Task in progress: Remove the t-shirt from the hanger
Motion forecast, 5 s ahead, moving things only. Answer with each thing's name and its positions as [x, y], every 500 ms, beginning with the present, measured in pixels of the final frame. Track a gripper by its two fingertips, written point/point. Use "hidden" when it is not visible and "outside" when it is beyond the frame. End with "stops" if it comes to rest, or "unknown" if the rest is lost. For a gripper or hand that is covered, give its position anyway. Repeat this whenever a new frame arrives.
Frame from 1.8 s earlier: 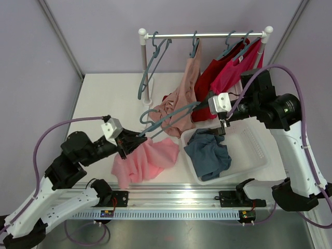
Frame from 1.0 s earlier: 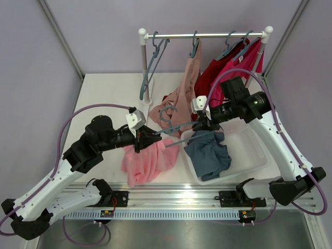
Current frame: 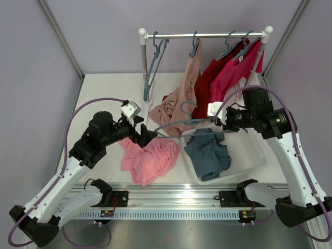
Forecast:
teal plastic hanger: [192, 126] [182, 136] [178, 137] [170, 140] [152, 137] [141, 121] [142, 97] [155, 74] [164, 64] stops
robot's left gripper: [144, 120]/[157, 133] [163, 133]/[166, 143] [166, 137]/[166, 139] [158, 142]/[158, 143] [139, 147]/[140, 148] [115, 137]/[116, 138] [132, 107]/[133, 108] [148, 81]/[150, 81] [159, 69]/[161, 69] [164, 66]/[165, 67] [155, 66]/[170, 68]
robot's right gripper: [216, 123]/[216, 121] [203, 132]/[203, 130] [201, 131]/[201, 130] [199, 137]/[199, 123] [206, 130]/[211, 109] [207, 131]/[213, 114] [208, 132]/[214, 116] stops

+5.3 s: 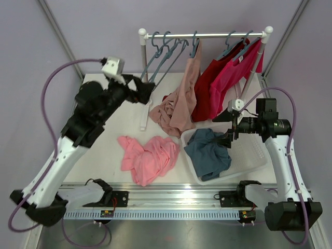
pink t-shirt: [150, 159] [150, 159] [149, 158] [148, 148] [174, 130] [210, 129] [222, 117] [225, 119] [218, 132] [215, 140] [218, 144]
robot's left gripper: [133, 76]/[154, 82] [105, 122]/[125, 128] [95, 134]/[115, 137] [88, 140]/[107, 142] [87, 141]/[105, 143] [96, 135]/[115, 138] [95, 134]/[114, 137] [93, 135]/[113, 138] [94, 135]/[113, 138] [95, 134]/[114, 138] [97, 133]/[116, 137]
robot's right gripper: [210, 140]/[212, 121] [176, 166]/[167, 149] [164, 167]/[158, 151] [158, 157]/[157, 155] [188, 115]/[188, 112] [233, 108]/[234, 106] [251, 85]/[253, 84] [250, 92]/[252, 90] [235, 118]/[237, 117] [227, 145]/[228, 144] [231, 146]/[240, 131]

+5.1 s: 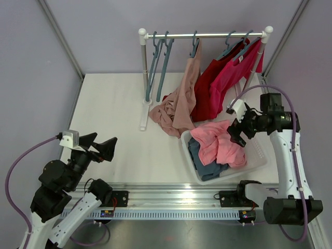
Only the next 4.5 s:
pink t-shirt: [218, 144] [219, 145] [220, 146] [224, 147] [233, 146] [235, 146] [234, 150] [234, 154] [232, 152] [232, 151]
robot's left gripper: [97, 133]/[116, 137] [100, 132]/[119, 136] [101, 132]/[119, 136] [101, 132]/[119, 136] [101, 132]/[119, 136] [101, 132]/[119, 136] [101, 132]/[119, 136] [104, 132]/[122, 137] [105, 133]/[123, 138] [106, 135]/[123, 139]
robot's right gripper: [231, 140]/[240, 124] [204, 138]/[211, 128] [201, 140]/[206, 132] [207, 140]/[207, 140] [222, 137]/[222, 137] [231, 115]/[231, 115] [223, 138]/[223, 138] [215, 154]/[218, 148] [219, 127]/[234, 114] [233, 111]/[255, 108]

